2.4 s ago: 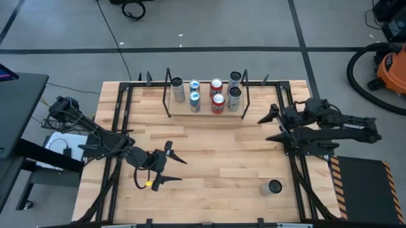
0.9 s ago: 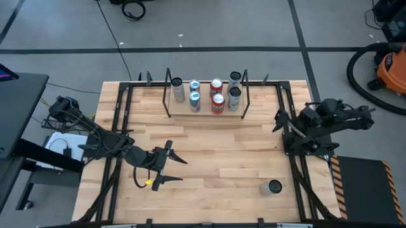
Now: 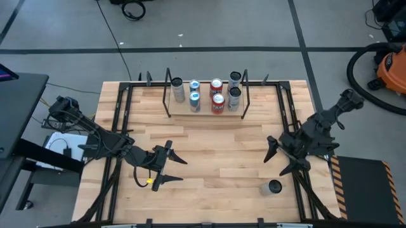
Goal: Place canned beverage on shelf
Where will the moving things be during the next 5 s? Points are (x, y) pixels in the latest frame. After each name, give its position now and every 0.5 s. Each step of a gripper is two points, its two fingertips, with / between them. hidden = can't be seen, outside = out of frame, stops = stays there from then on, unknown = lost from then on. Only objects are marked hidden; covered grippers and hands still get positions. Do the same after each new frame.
silver can with black lid: (271, 187) (271, 187) (271, 187) (271, 187) (271, 187) (271, 187) (262, 182) (251, 176) (240, 170) (232, 163) (224, 158)
robot's left gripper: (187, 164)/(183, 179) (187, 164)/(183, 179) (187, 164)/(183, 179) (187, 164)/(183, 179) (187, 164)/(183, 179) (187, 164)/(183, 179) (187, 164)/(183, 179) (191, 152)/(189, 167) (193, 144)/(192, 158) (201, 148)/(201, 161) (211, 147)/(210, 159)
robot's right gripper: (279, 176)/(264, 163) (276, 184)/(265, 169) (276, 191)/(266, 174) (275, 194)/(267, 178) (275, 196)/(268, 181) (272, 196)/(267, 181) (268, 192)/(264, 180) (256, 192)/(252, 180) (240, 177)/(236, 165) (232, 168)/(228, 155) (227, 164)/(223, 151)

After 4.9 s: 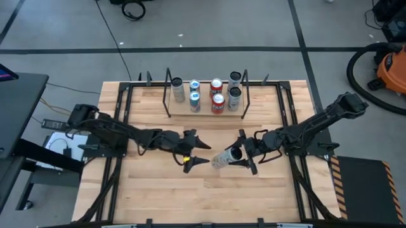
silver can with black lid: (226, 158) (216, 158) (210, 160) (209, 161) (210, 160) (210, 160) (210, 160) (209, 158) stops
robot's right gripper: (228, 163)/(225, 151) (219, 161)/(216, 149) (208, 164)/(205, 153) (209, 165)/(206, 153) (210, 165)/(206, 154) (210, 165)/(207, 153) (210, 165)/(207, 154) (209, 163)/(206, 152) (208, 162)/(205, 150) stops

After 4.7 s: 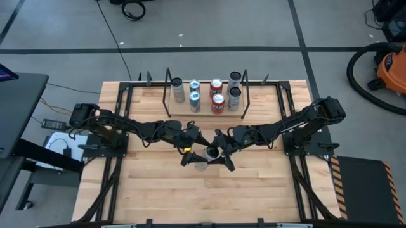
silver can with black lid: (207, 158) (206, 159) (206, 159) (207, 158) (208, 156) (208, 155) (207, 154) (207, 155) (207, 155) (208, 152) (206, 139)
robot's left gripper: (211, 148)/(207, 162) (211, 148)/(207, 162) (211, 149)/(207, 162) (211, 149)/(207, 163) (211, 149)/(207, 162) (211, 151)/(207, 163) (212, 149)/(207, 162) (211, 150)/(208, 159) (211, 150)/(208, 159) (213, 149)/(210, 159) (211, 134)/(209, 145)
robot's right gripper: (207, 161)/(204, 150) (206, 161)/(203, 149) (206, 161)/(203, 150) (206, 161)/(203, 150) (206, 161)/(203, 150) (208, 158)/(205, 146) (207, 157)/(205, 145) (208, 158)/(205, 146) (208, 160)/(204, 147) (211, 160)/(205, 143) (241, 163)/(226, 146)

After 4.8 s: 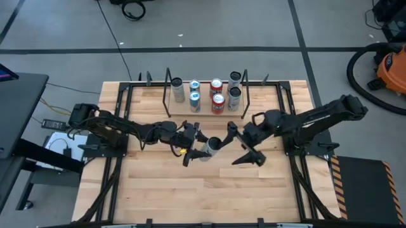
silver can with black lid: (210, 149) (199, 126) (183, 111) (175, 108) (170, 111) (174, 110) (180, 108) (177, 106) (178, 105) stops
robot's left gripper: (214, 146)/(211, 156) (204, 123)/(203, 135) (183, 100)/(184, 111) (176, 102)/(179, 112) (169, 106)/(173, 115) (175, 106)/(179, 115) (180, 104)/(185, 112) (176, 102)/(182, 108) (180, 101)/(186, 107) (179, 99)/(187, 104) (177, 98)/(185, 102)
robot's right gripper: (229, 162)/(217, 146) (247, 159)/(232, 142) (242, 162)/(229, 145) (242, 162)/(229, 146) (241, 161)/(228, 144) stops

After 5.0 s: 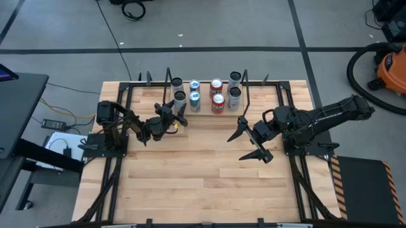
silver can with black lid: (234, 99) (234, 99) (234, 99) (232, 103) (230, 106) stops
robot's left gripper: (177, 98)/(185, 102) (176, 98)/(185, 102) (175, 98)/(185, 103) (170, 95)/(181, 100) (172, 98)/(183, 103) (171, 97)/(182, 102) (168, 95)/(180, 99) (170, 91)/(183, 96) (169, 88)/(182, 93) (163, 85)/(177, 91) (159, 90)/(173, 98)
robot's right gripper: (239, 159)/(227, 142) (239, 159)/(227, 142) (239, 160)/(227, 142) (239, 160)/(227, 143) (239, 161)/(227, 143) (228, 159)/(220, 142) (228, 163)/(220, 146) (228, 163)/(220, 146) (226, 160)/(219, 143) (224, 144)/(226, 129) (227, 140)/(231, 130)

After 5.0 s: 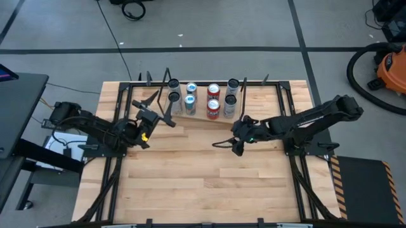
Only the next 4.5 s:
robot's left gripper: (159, 90)/(173, 98) (160, 91)/(174, 99) (160, 91)/(174, 99) (160, 91)/(174, 99) (159, 91)/(173, 99) (158, 92)/(173, 100) (160, 96)/(174, 104) (159, 95)/(173, 104) (163, 93)/(177, 102) (188, 99)/(196, 113)
robot's right gripper: (227, 140)/(231, 130) (230, 127)/(232, 123) (236, 123)/(239, 120) (238, 116)/(241, 113) (237, 120)/(240, 117) (219, 134)/(220, 131) (216, 133)/(217, 130) (212, 130)/(212, 127) stops

